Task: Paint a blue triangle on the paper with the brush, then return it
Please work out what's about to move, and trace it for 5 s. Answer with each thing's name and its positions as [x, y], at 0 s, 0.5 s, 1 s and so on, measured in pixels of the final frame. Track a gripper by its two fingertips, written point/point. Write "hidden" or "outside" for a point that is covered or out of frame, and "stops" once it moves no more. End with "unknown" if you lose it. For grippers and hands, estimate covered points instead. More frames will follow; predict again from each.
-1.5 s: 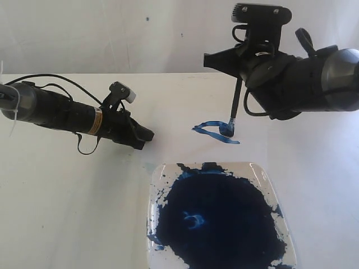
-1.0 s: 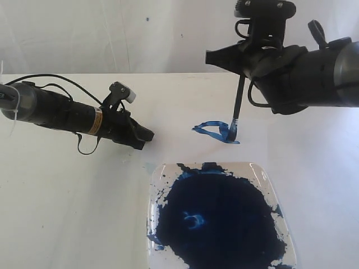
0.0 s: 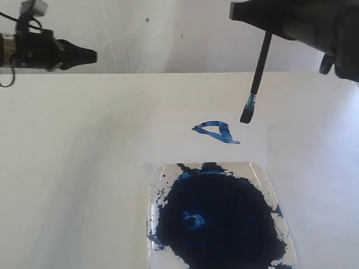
black paintbrush: [260, 66] [249, 65] [238, 64] [234, 78] [242, 113] [250, 148] [254, 172] [254, 188] [254, 189] stops
robot's left gripper: [100, 60]/[101, 60] [4, 26]/[5, 26] outside [3, 61]/[5, 62] [6, 67]/[9, 68] [6, 67]/[9, 68] [6, 67]/[9, 68] [6, 67]/[9, 68] [6, 67]/[9, 68] [6, 67]/[9, 68] [2, 66]/[5, 66]
robot's right gripper: [270, 4]/[278, 4] outside outside [256, 18]/[261, 21] [267, 90]/[270, 95] [266, 118]/[268, 123] [269, 152]/[271, 157] [275, 158]/[278, 163] [272, 153]/[282, 172] [281, 149]/[298, 170] [323, 119]/[323, 119]

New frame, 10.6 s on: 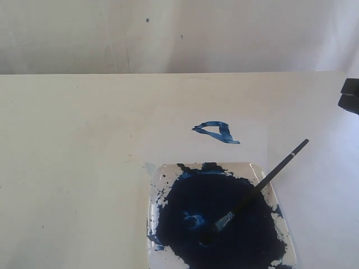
robot's right gripper: [342, 101]/[342, 101] [342, 101]/[342, 101] outside outside outside outside outside outside outside stops

